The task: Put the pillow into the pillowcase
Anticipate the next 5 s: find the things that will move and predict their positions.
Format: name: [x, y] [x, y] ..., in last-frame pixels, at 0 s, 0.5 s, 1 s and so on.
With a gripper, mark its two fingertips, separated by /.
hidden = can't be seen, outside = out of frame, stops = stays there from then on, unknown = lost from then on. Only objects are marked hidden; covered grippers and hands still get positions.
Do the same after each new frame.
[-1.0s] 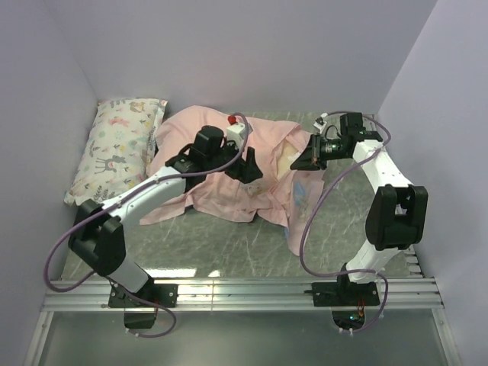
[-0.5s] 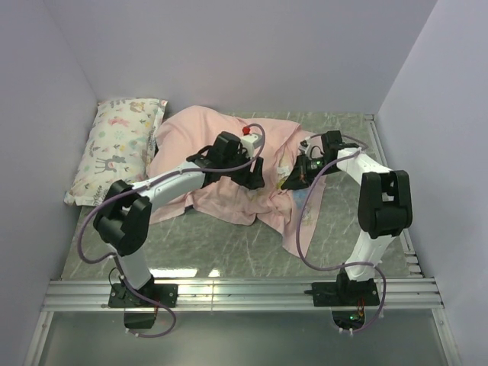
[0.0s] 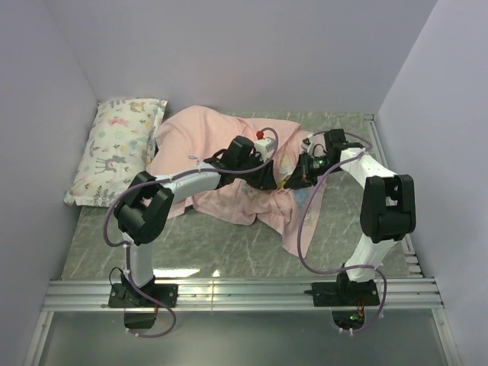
pink and blue Elsa pillowcase: [235, 169] [235, 169] [234, 170] [239, 169] [239, 169] [240, 167] [242, 161] [250, 143] [256, 173] [263, 180] [259, 179]
robot's left gripper: [271, 185]/[277, 187] [284, 187]/[284, 187] [263, 171]/[273, 178] [166, 180]/[183, 186] [143, 209]/[161, 215] [144, 216]/[163, 225] [158, 208]/[158, 208] [115, 117]/[115, 117] [102, 105]/[102, 105] [159, 101]/[166, 101] [127, 112]/[153, 112]
robot's right gripper: [284, 187]/[284, 187] [284, 186]/[284, 186] [282, 154]/[283, 155] [319, 181]/[337, 180] [311, 233]/[328, 218] [314, 224]/[314, 224] [341, 199]/[341, 199] [394, 115]/[394, 115] [424, 121]/[424, 121] [372, 109]/[391, 107] [373, 124]/[403, 119]

